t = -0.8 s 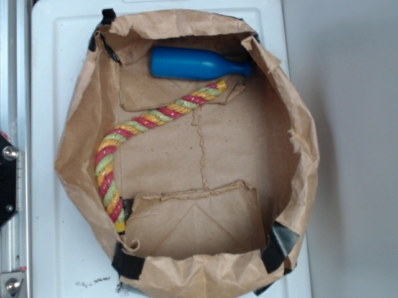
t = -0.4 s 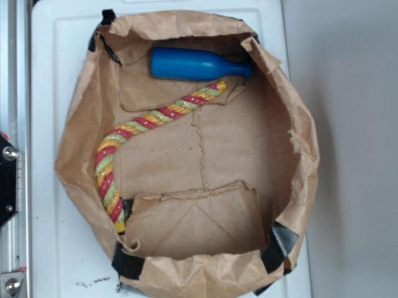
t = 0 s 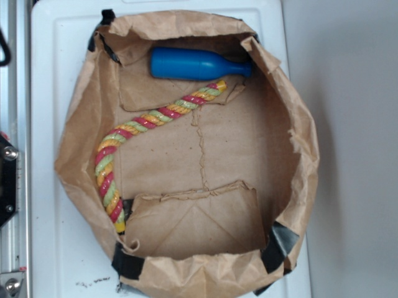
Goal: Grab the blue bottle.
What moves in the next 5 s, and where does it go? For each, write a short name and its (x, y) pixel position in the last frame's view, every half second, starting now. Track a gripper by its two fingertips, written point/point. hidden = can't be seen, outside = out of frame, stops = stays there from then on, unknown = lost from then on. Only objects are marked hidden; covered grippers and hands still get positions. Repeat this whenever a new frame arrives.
blue plastic bottle: (197, 64) (197, 64) (197, 64) (197, 64) (197, 64) (197, 64) (197, 62) (196, 68) (195, 72) (194, 77) (193, 81)
black robot gripper: outside (76, 175)/(96, 112) (145, 134)/(172, 68) (174, 117)/(202, 49) (178, 114)/(204, 49) (176, 104)/(199, 45) (173, 94)/(188, 41) (164, 95)/(178, 45) (161, 96)/(175, 50) (167, 98)/(182, 56) (174, 99)/(188, 62)

